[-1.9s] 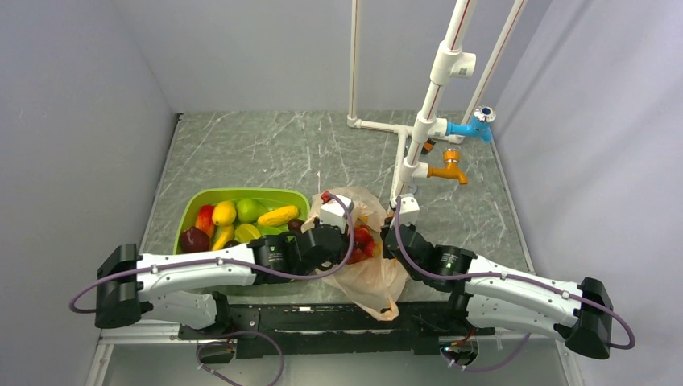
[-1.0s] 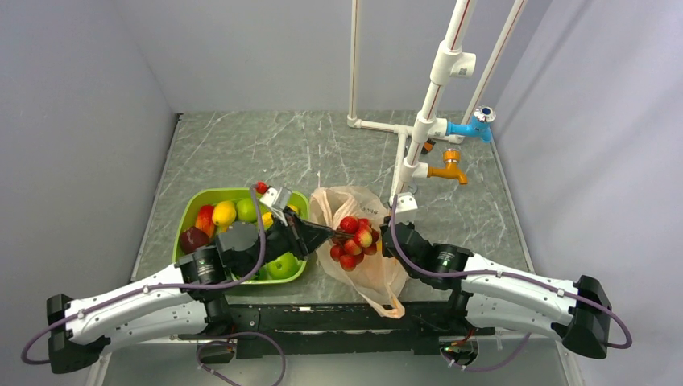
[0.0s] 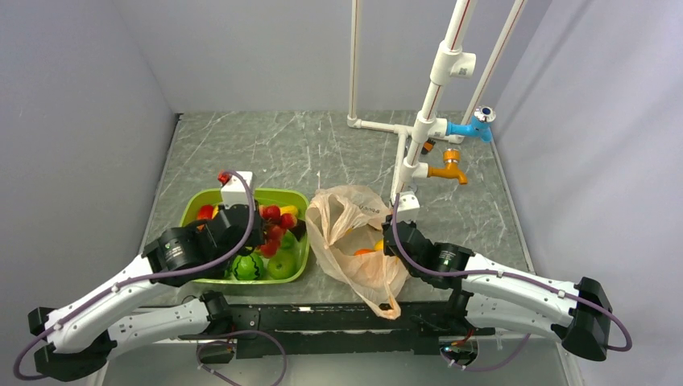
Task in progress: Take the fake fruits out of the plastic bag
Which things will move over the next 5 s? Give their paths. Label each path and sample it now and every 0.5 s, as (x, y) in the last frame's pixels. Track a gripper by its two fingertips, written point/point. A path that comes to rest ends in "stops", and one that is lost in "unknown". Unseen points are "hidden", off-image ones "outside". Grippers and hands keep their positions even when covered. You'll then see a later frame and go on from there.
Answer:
translucent peach plastic bag: (359, 247) (359, 247) (359, 247) (359, 248) (359, 249) (362, 254) (365, 258) (369, 266) (371, 274) (372, 273) (366, 257)
fake orange: (364, 258) (364, 258) (364, 258) (364, 258) (365, 258) (369, 256) (373, 254) (376, 259) (378, 264) (379, 263) (360, 246)
yellow fake mango: (383, 248) (383, 248) (383, 248) (383, 248) (383, 248) hidden hidden hidden (395, 259) (397, 259) (389, 257)
robot's left gripper: (261, 220)/(261, 220) (260, 210)/(260, 210) (258, 225)/(282, 224) (267, 226)/(290, 227) (332, 273)/(346, 289) (362, 247)/(373, 253) (364, 247)/(368, 249) (358, 262)/(378, 271) (360, 267)/(384, 281) (359, 267)/(383, 279) (346, 248)/(367, 256)
robot's right gripper: (385, 230)/(385, 230) (385, 230)/(385, 230) (385, 231)/(385, 231) (382, 232)/(382, 232) (382, 232)/(382, 232) (383, 233)/(383, 233) (387, 245)/(387, 245) (387, 257)/(387, 257) (391, 259)/(391, 259) (396, 259)/(396, 259) (386, 251)/(386, 251)

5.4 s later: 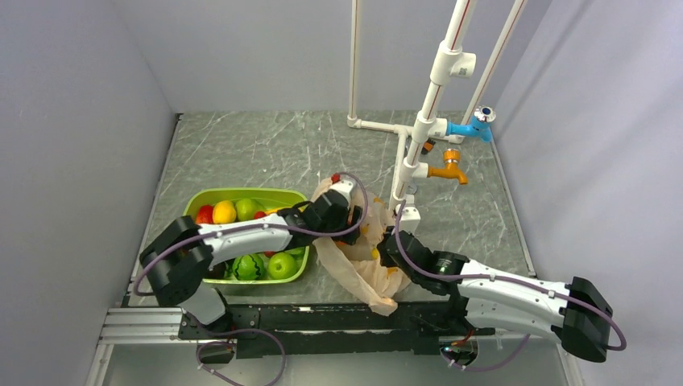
translucent peach plastic bag: (362, 245) (359, 241) (357, 240) (356, 239) (355, 239) (355, 239) (356, 239) (358, 241) (372, 253) (383, 264) (380, 263)
fake orange: (347, 234) (352, 244) hidden hidden hidden (232, 243) stops
robot's left gripper: (336, 226)/(358, 234) (346, 239)/(361, 250) (304, 233)/(319, 247) (241, 237)/(268, 234) (217, 245)/(242, 234) (213, 254)/(239, 237) (226, 241)/(253, 226) (292, 244)/(311, 242) (360, 260)/(375, 267) (380, 244)/(394, 250) (363, 268)/(378, 272)
robot's right gripper: (379, 245)/(379, 245) (377, 232)/(377, 232) (384, 225)/(384, 225) (381, 228)/(381, 228) (379, 229)/(379, 229) (378, 229)/(378, 229) (377, 230)/(377, 230) (375, 231)/(375, 231) (391, 239)/(391, 239) (417, 258)/(417, 258) (398, 259)/(400, 260)

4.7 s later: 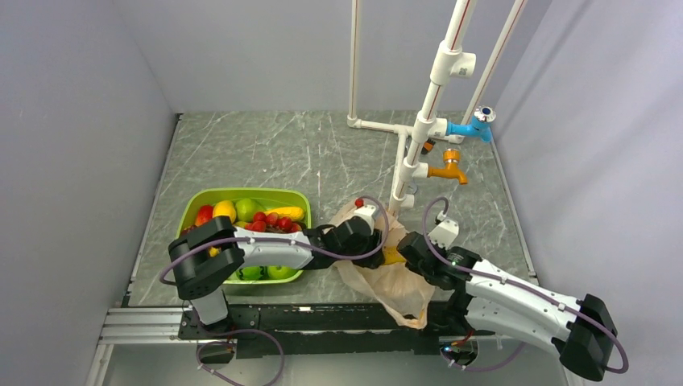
translucent peach plastic bag: (382, 265) (378, 262) (377, 257) (377, 259) (371, 256) (359, 247) stops
yellow fake mango: (393, 256) (382, 254) (381, 253) (381, 254) (374, 250) (368, 242) hidden (377, 242) (376, 238) (377, 230) (382, 229)
robot's left gripper: (373, 257)/(384, 261) (354, 264)/(377, 270) (348, 260)/(370, 267) (346, 260)/(370, 268) (342, 249)/(365, 255) (333, 225)/(356, 228) (352, 230)/(373, 240) (354, 242)/(372, 252) (347, 238)/(367, 252) (357, 225)/(376, 239) (366, 226)/(383, 239)
robot's right gripper: (413, 258)/(413, 258) (384, 257)/(394, 258) (389, 236)/(419, 243) (387, 236)/(418, 241) (378, 260)/(392, 259) (361, 262)/(368, 261) (359, 251)/(378, 246) (381, 246)/(406, 246) (391, 239)/(394, 239) (389, 235)/(390, 235) (389, 236)/(389, 236)

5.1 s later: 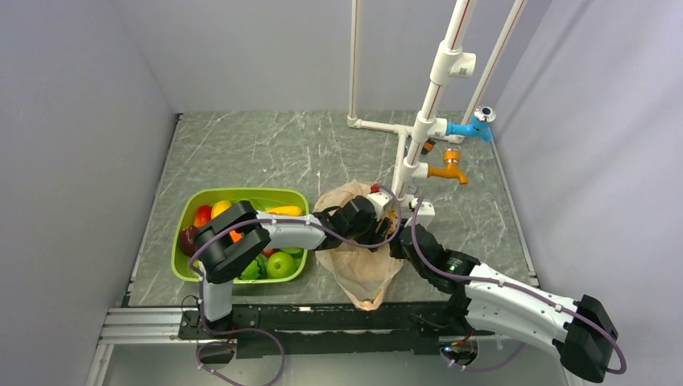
yellow fake mango: (383, 228) (373, 236) (364, 245) (339, 242) (280, 243) hidden hidden (260, 258) stops
robot's left gripper: (367, 228)/(383, 240) (356, 230)/(371, 240) (348, 244)/(363, 253) (332, 242)/(345, 252) (265, 255)/(284, 255) (247, 261)/(268, 257) (252, 254)/(273, 250) (249, 259)/(279, 251) (263, 252)/(290, 247) (278, 251)/(304, 249) (324, 252)/(345, 256)
robot's right gripper: (389, 236)/(389, 236) (389, 236)/(390, 236) (390, 237)/(390, 237) (393, 242)/(393, 242) (393, 245)/(393, 245) (392, 246)/(393, 246) (393, 245)/(393, 245) (392, 248)/(392, 248) (388, 244)/(390, 244) (381, 240)/(395, 238) (375, 227)/(402, 224)

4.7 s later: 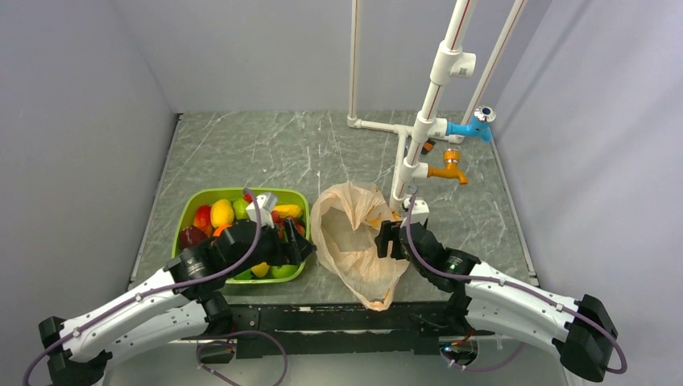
translucent peach plastic bag: (360, 243) (367, 242) (373, 238) (370, 247) (364, 249) (363, 251) (363, 249) stops
brown fake kiwi: hidden hidden hidden hidden hidden hidden hidden hidden (371, 235) (360, 237) (351, 239)
robot's left gripper: (293, 246)/(315, 247) (342, 250)/(360, 255) (349, 243)/(370, 251) (351, 238)/(370, 248) (355, 250)/(370, 255) (353, 241)/(365, 243) (357, 225)/(379, 228) (360, 222)/(376, 225) (359, 235)/(373, 238) (359, 247)/(372, 251) (323, 238)/(338, 242)
robot's right gripper: (376, 238)/(400, 235) (376, 225)/(403, 222) (386, 225)/(417, 223) (383, 223)/(407, 221) (386, 217)/(386, 217) (383, 220)/(383, 220) (384, 225)/(384, 225) (385, 228)/(385, 228) stops

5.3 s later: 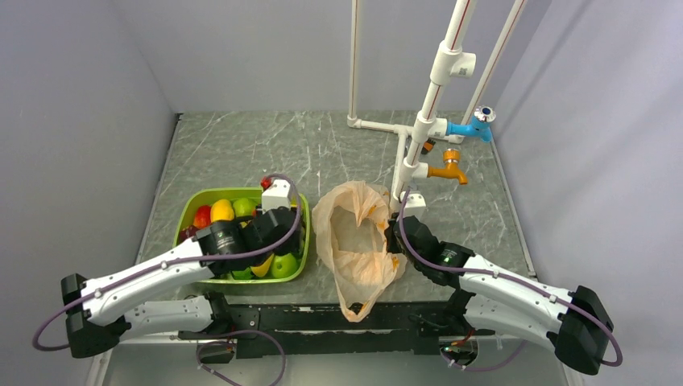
translucent peach plastic bag: (359, 246) (359, 247) (359, 247) (359, 247) (359, 247) (359, 247) (358, 253) (358, 264) (359, 260) (361, 254) (361, 253)
robot's left gripper: (282, 233)/(300, 235) (239, 220)/(257, 218) (234, 227)/(251, 222) (229, 226)/(260, 218) (252, 224)/(280, 217) (323, 239)/(341, 244) (342, 247)/(358, 254) (350, 242)/(368, 248) (358, 225)/(372, 229) (359, 218)/(376, 223) (363, 207)/(384, 213)
robot's right gripper: (386, 231)/(386, 231) (387, 232)/(387, 232) (387, 233)/(387, 233) (387, 233)/(387, 233) (386, 234)/(386, 234) (386, 234)/(386, 234) (369, 234)/(369, 234) (380, 248)/(380, 248) (384, 247)/(384, 247) (386, 238)/(386, 238) (387, 237)/(387, 237)

